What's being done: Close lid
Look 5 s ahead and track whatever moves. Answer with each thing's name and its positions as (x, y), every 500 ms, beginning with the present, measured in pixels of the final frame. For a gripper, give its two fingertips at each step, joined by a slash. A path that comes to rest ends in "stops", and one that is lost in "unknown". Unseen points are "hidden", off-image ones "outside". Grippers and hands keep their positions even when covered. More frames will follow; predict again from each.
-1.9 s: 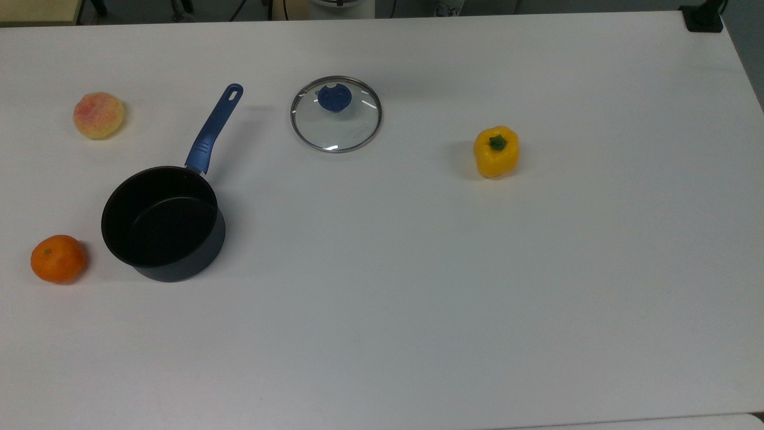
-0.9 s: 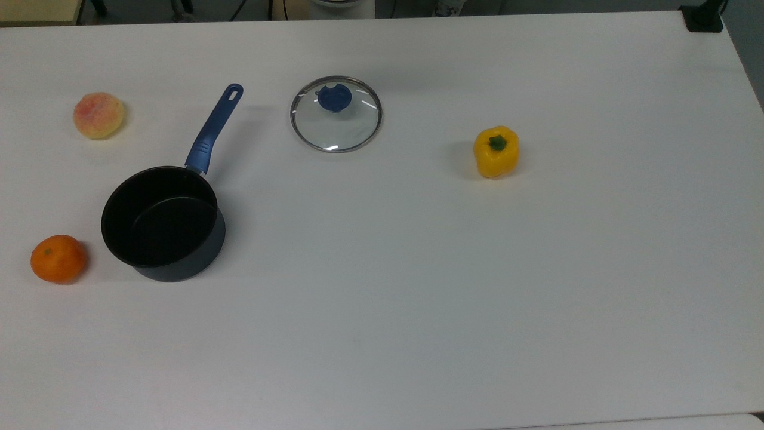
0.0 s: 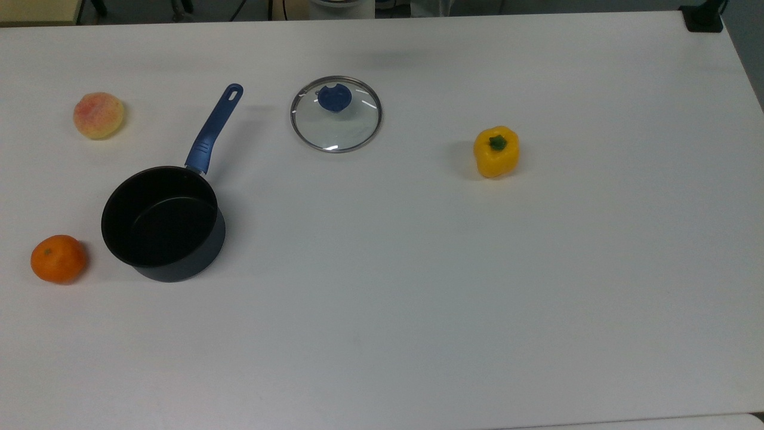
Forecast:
gripper: outside outside (291, 29)/(344, 23) (291, 60)/(342, 59) (300, 76)/(349, 76) (308, 95)/(356, 96) (321, 100)/(367, 99) (325, 102)/(362, 101) stops

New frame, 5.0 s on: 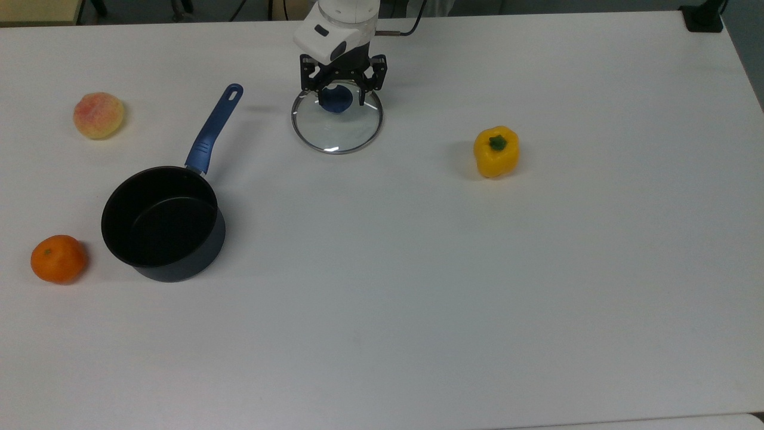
glass lid with blue knob: (338, 116) (332, 116) (331, 116) (330, 116) (327, 116) (325, 112) (327, 106) (325, 98) (287, 110) (222, 142) (173, 175)
gripper: (322, 101)/(360, 101) (317, 101)/(356, 101) (309, 100)/(349, 100) (307, 100)/(346, 101) (309, 102)/(341, 102) (307, 98)/(339, 98) (311, 92)/(344, 92) (303, 81)/(340, 83) (270, 82)/(312, 88) (191, 120)/(234, 129) (142, 153)/(183, 164)

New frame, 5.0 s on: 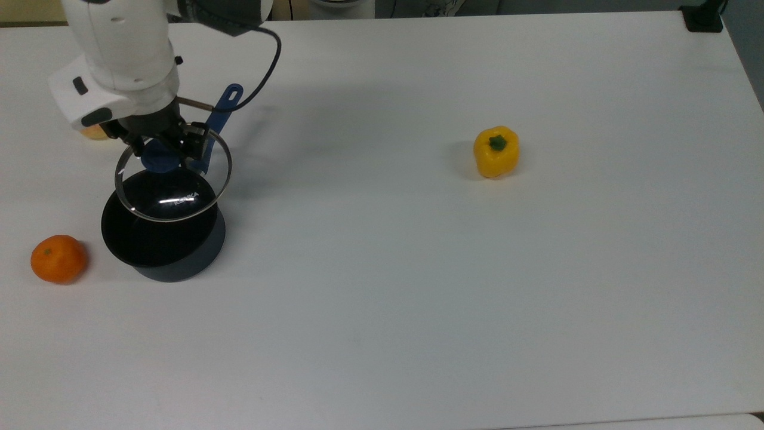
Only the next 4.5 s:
glass lid with blue knob: (173, 174) (164, 186) (156, 199) (151, 209) (152, 213) stops
gripper: (143, 152)/(183, 163) (129, 169)/(169, 180) (127, 175)/(167, 186) (117, 189)/(158, 200) (120, 192)/(161, 202) (123, 194)/(164, 204) (117, 187)/(177, 202) (169, 79)/(231, 99) outside outside

